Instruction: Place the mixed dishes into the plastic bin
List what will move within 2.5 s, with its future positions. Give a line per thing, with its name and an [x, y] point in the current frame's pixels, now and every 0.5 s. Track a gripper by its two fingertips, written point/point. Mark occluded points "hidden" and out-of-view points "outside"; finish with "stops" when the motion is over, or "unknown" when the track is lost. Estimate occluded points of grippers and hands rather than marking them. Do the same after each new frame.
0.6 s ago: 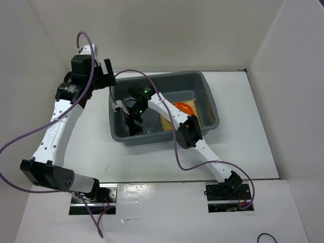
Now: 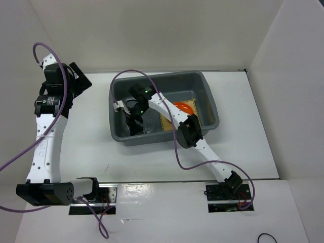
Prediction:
robot's left gripper: [69, 91]/[86, 80] [72, 91]/[89, 80] [74, 96]/[91, 85] [78, 111]/[96, 104] [77, 105]/[95, 98] [77, 118]/[96, 112]
robot's right gripper: [131, 136]/[128, 127] [126, 124]/[126, 124] [126, 113]/[126, 108] [181, 68]/[194, 63] [222, 102]/[238, 100] [218, 119]/[235, 118]

